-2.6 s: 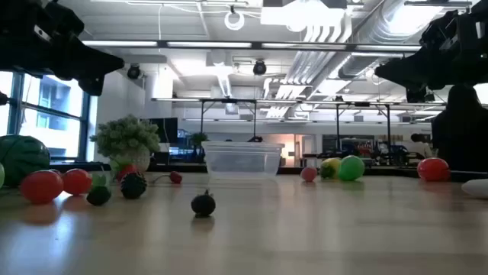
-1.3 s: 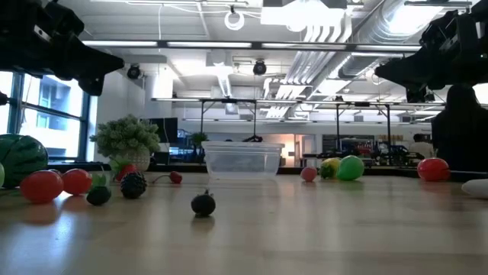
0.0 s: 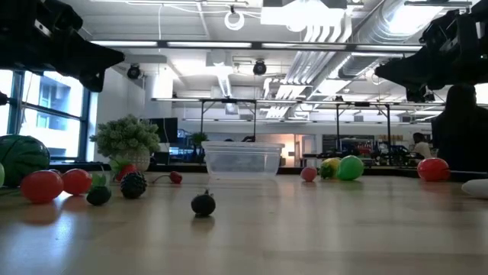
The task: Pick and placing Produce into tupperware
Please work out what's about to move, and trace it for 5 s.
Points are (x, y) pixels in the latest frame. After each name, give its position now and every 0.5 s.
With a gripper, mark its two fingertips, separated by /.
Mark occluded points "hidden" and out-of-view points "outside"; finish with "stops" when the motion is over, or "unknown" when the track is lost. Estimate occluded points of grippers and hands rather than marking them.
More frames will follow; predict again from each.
robot's left gripper: (124, 43)/(124, 43) (128, 23)/(128, 23) outside (177, 41)/(177, 41) (232, 78)/(232, 78) (244, 131)/(244, 131) (255, 131)/(255, 131) (255, 132)/(255, 132) (256, 129)/(256, 129) (269, 95)/(269, 95) (222, 14)/(222, 14)
robot's right gripper: (375, 73)/(375, 73) (373, 69)/(373, 69) (373, 67)/(373, 67) (373, 60)/(373, 60) (370, 70)/(370, 70) (368, 91)/(368, 91) (366, 98)/(366, 98) stops

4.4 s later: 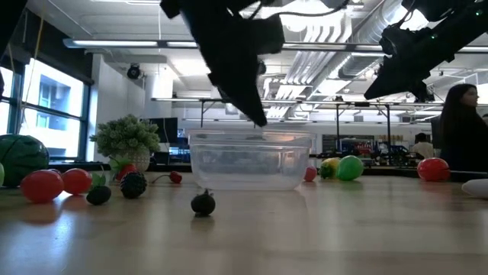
robot's left gripper: (267, 109)/(267, 109) (232, 30)/(232, 30) (184, 14)/(184, 14) (164, 44)/(164, 44) stops
robot's right gripper: (365, 98)/(365, 98) (365, 95)/(365, 95) (364, 94)/(364, 94) (363, 93)/(363, 93) (363, 82)/(363, 82) (382, 89)/(382, 89) (406, 125)/(406, 125) (422, 139)/(435, 136) (423, 147)/(441, 143) (415, 147)/(441, 141) (413, 152)/(440, 145)

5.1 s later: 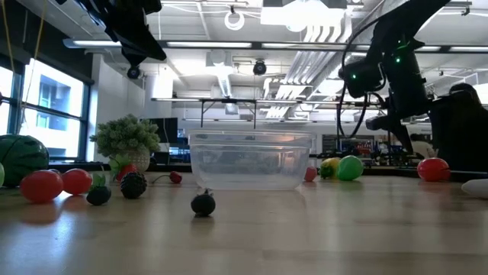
red toy tomato: (433, 170) (433, 170) (430, 170) (431, 170) (406, 169) stops
round green toy fruit: (350, 168) (350, 168) (333, 168) (327, 169) (339, 169) (364, 169) (356, 169) (340, 169) (349, 169) (359, 169) (355, 169)
robot's right gripper: (414, 154)/(442, 147) (421, 167)/(449, 159) (420, 176)/(449, 170) (420, 173)/(449, 168) (394, 173)/(422, 172) (390, 172)/(416, 171) (393, 170)/(420, 168) (392, 172)/(418, 171) (391, 172)/(422, 173) (390, 171)/(422, 172) (391, 178)/(423, 179)

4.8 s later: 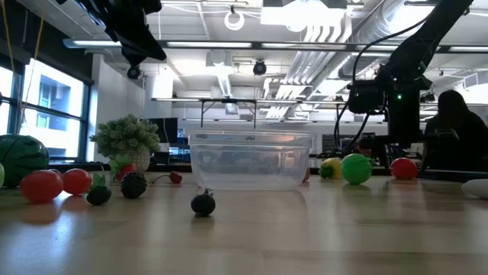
red toy tomato: (403, 169) (403, 169) (403, 169) (402, 168) (398, 166) (370, 154) (316, 102) (270, 64) (247, 104) (249, 139) (251, 146)
robot's right gripper: (391, 172)/(422, 173) (389, 178)/(421, 178) (391, 177)/(423, 178) (392, 177)/(418, 177) (389, 176)/(413, 175) (359, 161)/(380, 160) (308, 114)/(325, 113) (258, 64)/(270, 70) (240, 108)/(247, 115) (244, 151)/(249, 155) (248, 156)/(253, 159)

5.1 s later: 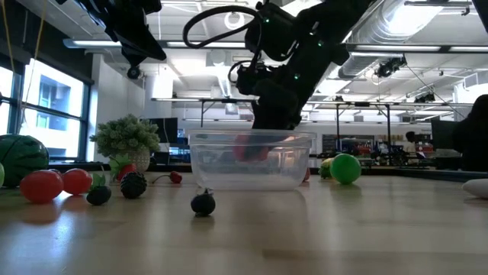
red toy tomato: (251, 147) (249, 160) (248, 166) stops
robot's right gripper: (248, 156)/(253, 159) (244, 153)/(249, 157) (229, 113)/(238, 119) (283, 78)/(301, 73) (303, 119)/(326, 118) (306, 134)/(324, 137) (319, 138)/(342, 140) (319, 143)/(344, 145) (321, 158)/(346, 160) (321, 165)/(347, 165) (320, 173)/(346, 174)

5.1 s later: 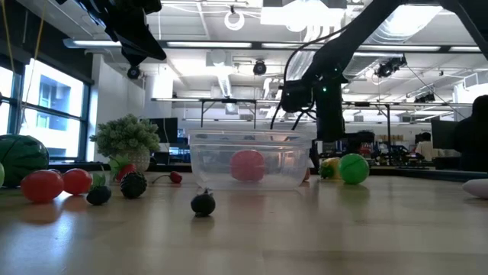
yellow toy pineapple: (331, 168) (331, 168) (330, 168) (323, 168) (319, 168) (313, 159) (298, 112) (275, 55) (251, 111) (249, 139) (264, 154)
robot's right gripper: (320, 173)/(346, 174) (320, 172)/(345, 173) (321, 172)/(339, 173) (314, 172)/(331, 172) (309, 173)/(322, 172) (305, 170)/(316, 168) (286, 105)/(294, 108) (262, 32)/(266, 44) (239, 113)/(241, 120) (236, 134)/(235, 141) (258, 153)/(255, 157)

